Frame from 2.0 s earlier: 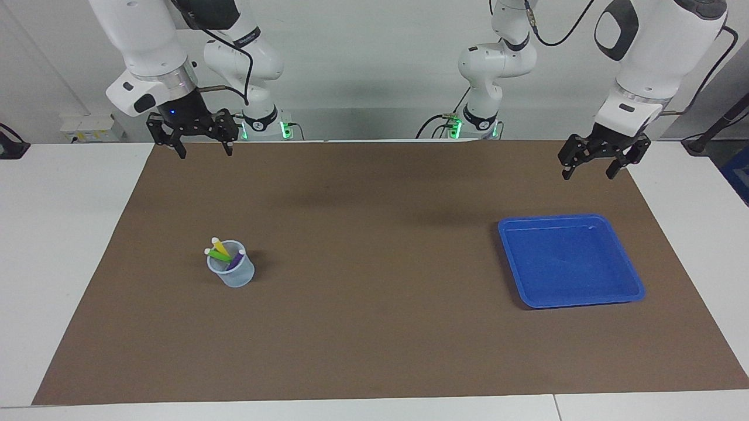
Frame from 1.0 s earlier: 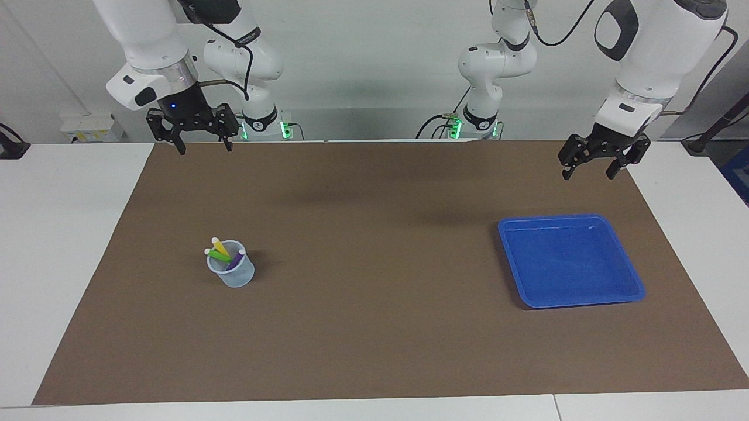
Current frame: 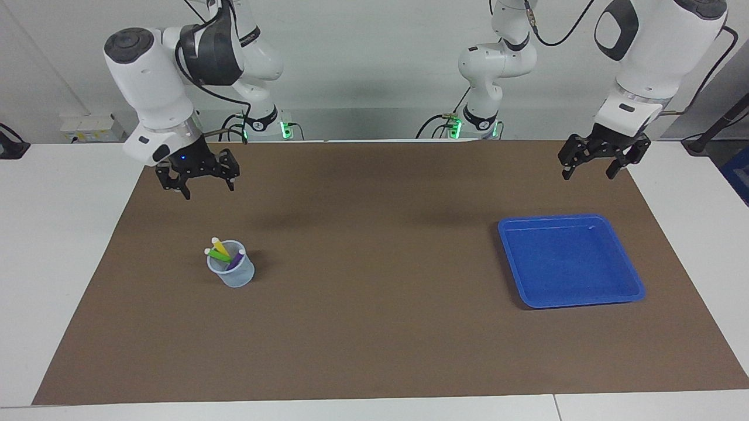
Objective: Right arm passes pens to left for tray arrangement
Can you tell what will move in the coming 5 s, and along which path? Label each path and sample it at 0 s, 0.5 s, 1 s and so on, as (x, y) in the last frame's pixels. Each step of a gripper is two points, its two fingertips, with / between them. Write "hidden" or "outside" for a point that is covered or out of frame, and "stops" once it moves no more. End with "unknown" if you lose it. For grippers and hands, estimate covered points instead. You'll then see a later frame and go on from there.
purple pen: (234, 263) (234, 263) (234, 263) (234, 263) (234, 263) (234, 263) (232, 263) (227, 255) (221, 246) (234, 219) (288, 210)
robot's left gripper: (568, 177)/(609, 175) (570, 176)/(611, 175) (570, 175)/(611, 174) (573, 175)/(614, 173) (572, 173)/(613, 171) (573, 170)/(614, 168) (573, 169)/(614, 167) (569, 169)/(609, 168) (565, 169)/(604, 169) (559, 167)/(592, 168) (534, 169)/(551, 164)
robot's right gripper: (196, 210)/(235, 202) (223, 239)/(259, 231) (228, 249)/(252, 244) (230, 255)/(252, 251) (235, 256)/(251, 253) (236, 256)/(248, 254) (233, 257)/(242, 255) (228, 253)/(236, 252) (213, 236)/(222, 235) (215, 201)/(224, 199) (254, 192)/(262, 190)

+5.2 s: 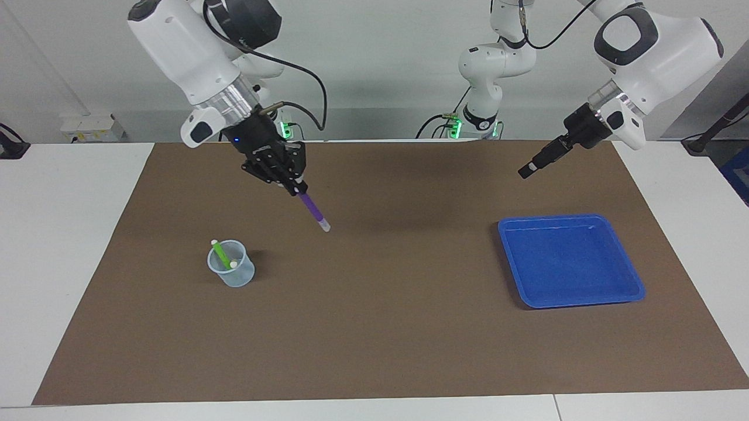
purple pen: (314, 210) (390, 220) (407, 222) (424, 223) (438, 225) (438, 225) (438, 226) (446, 226) (467, 225) (497, 227) (535, 232)
robot's left gripper: (524, 174)/(536, 167) (489, 187)/(485, 169) (474, 212)/(464, 190) (462, 233)/(452, 211) (442, 228)/(436, 211) (441, 233)/(436, 219) (437, 230)/(436, 226) (438, 230)/(436, 226) (462, 230)/(461, 226) (497, 231)/(500, 229) (534, 232)/(538, 232)
robot's right gripper: (284, 193)/(291, 191) (363, 201)/(369, 201) (421, 205)/(427, 206) (421, 207)/(426, 207) (420, 207)/(425, 208) (420, 208)/(425, 209) (420, 208)/(426, 208) (420, 207)/(426, 208) (396, 207)/(420, 212) (317, 198)/(346, 199) (246, 189)/(284, 188)

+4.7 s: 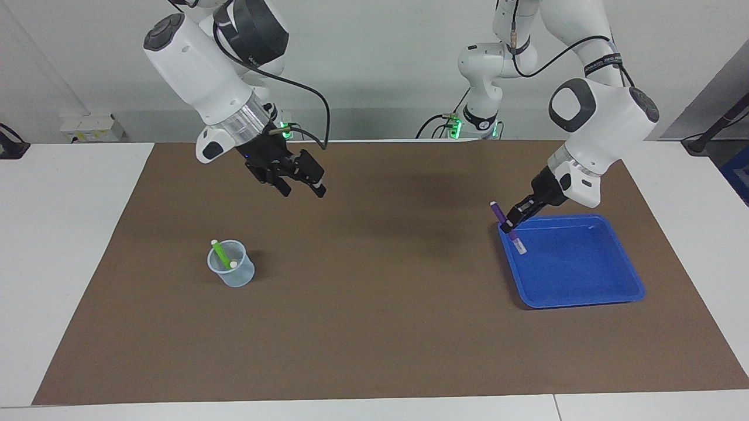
purple pen: (508, 228) (554, 235) (587, 244) (598, 249) (598, 257) stops
yellow pen: (232, 267) (232, 267) (232, 267) (232, 267) (232, 267) (232, 267) (232, 267) (232, 267) (231, 267) (225, 259) (218, 233)
robot's left gripper: (512, 231)/(516, 230) (547, 232)/(553, 232) (589, 239)/(595, 239) (596, 256)/(602, 256) (596, 260)/(601, 260) (598, 258)/(603, 258) (598, 259)/(603, 258) (596, 259)/(602, 259) (590, 258)/(612, 257) (587, 256)/(614, 254) (587, 255)/(618, 254)
robot's right gripper: (281, 193)/(314, 193) (213, 196)/(253, 193) (194, 219)/(234, 212) (202, 246)/(238, 238) (218, 263)/(245, 255) (224, 265)/(246, 259) (222, 266)/(239, 261) (224, 266)/(239, 262) (229, 265)/(236, 263) (227, 264)/(234, 262) (211, 237)/(219, 235)

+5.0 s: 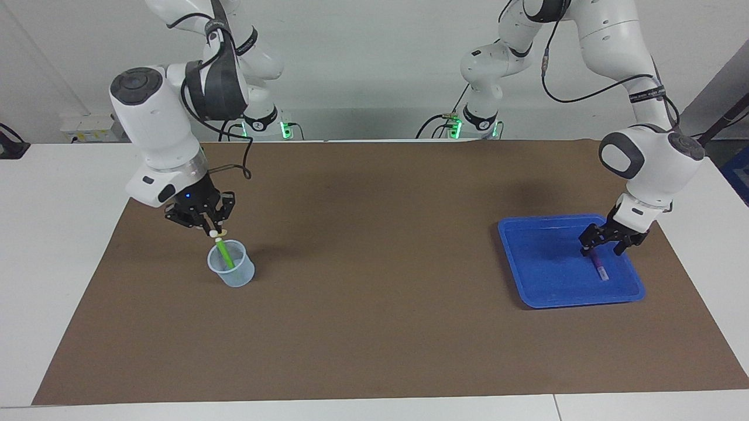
yellow pen: (218, 234) (223, 215) (276, 209) (343, 215) (386, 227) (415, 234) stops
robot's left gripper: (587, 255)/(618, 254) (580, 245)/(610, 244) (551, 242)/(573, 238) (526, 234)/(537, 222) (507, 228)/(507, 205) (481, 225)/(478, 196) (468, 235)/(463, 208) (444, 241)/(433, 214) (436, 247)/(424, 223) (429, 245)/(420, 228) (426, 240)/(424, 235)
robot's right gripper: (211, 238)/(219, 236) (211, 211)/(219, 209) (251, 207)/(258, 206) (321, 212)/(326, 213) (373, 224)/(377, 226) (400, 231)/(404, 232) stops

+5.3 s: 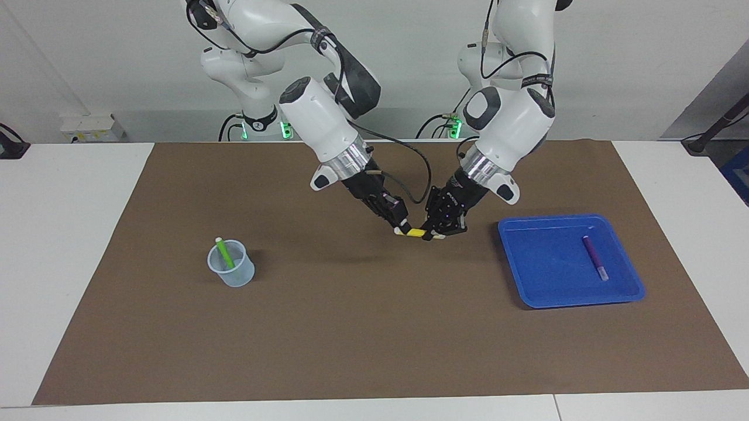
yellow pen: (419, 234) (430, 232) (438, 225) (474, 223) (516, 229) (556, 235) (572, 248) (577, 255) (570, 260) (571, 259) (576, 257)
robot's left gripper: (426, 240)/(424, 235) (436, 242)/(434, 237) (439, 234)/(440, 231) (473, 231)/(475, 229) (511, 232)/(515, 230) (556, 240)/(560, 239) (575, 256)/(580, 256) (579, 264)/(584, 264) (570, 266)/(575, 265) (572, 265)/(577, 265) (565, 264)/(585, 262)
robot's right gripper: (402, 229)/(407, 231) (381, 227)/(402, 236) (327, 231)/(354, 237) (273, 240)/(307, 241) (225, 251)/(262, 247) (208, 256)/(243, 247) (208, 245)/(234, 237) (202, 245)/(226, 237) (207, 246)/(228, 239) (211, 246)/(227, 241) (215, 245)/(223, 242)

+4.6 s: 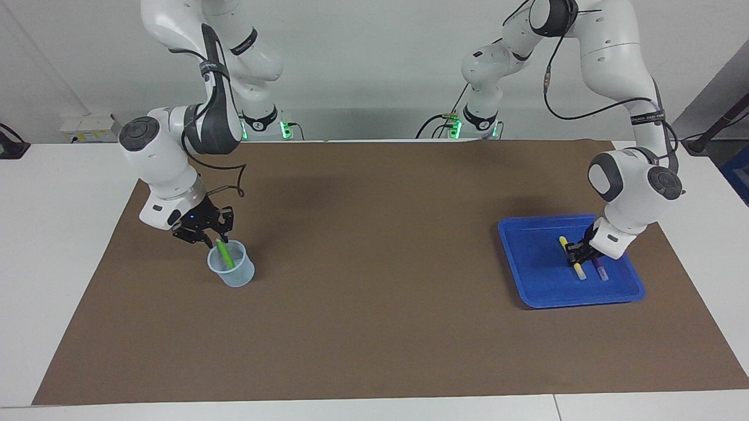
green pen: (228, 260) (228, 260) (224, 257) (212, 240) (230, 228) (329, 230) (389, 238) (401, 239) (410, 238) (420, 235) (424, 235)
robot's left gripper: (573, 265)/(578, 264) (562, 263)/(589, 260) (561, 263)/(590, 260) (564, 258)/(594, 256) (569, 254)/(602, 252) (567, 246)/(601, 243) (538, 246)/(559, 233) (503, 243)/(512, 227) (468, 243)/(474, 229) (429, 236)/(442, 221) (429, 240)/(439, 229)
robot's right gripper: (212, 246)/(226, 241) (216, 245)/(222, 243) (213, 243)/(220, 240) (200, 225)/(207, 222) (213, 206)/(220, 203) (308, 206)/(314, 205) (368, 213)/(373, 213) (396, 215)/(401, 215) (401, 212)/(406, 213) (408, 210)/(413, 210) (417, 210)/(423, 211)

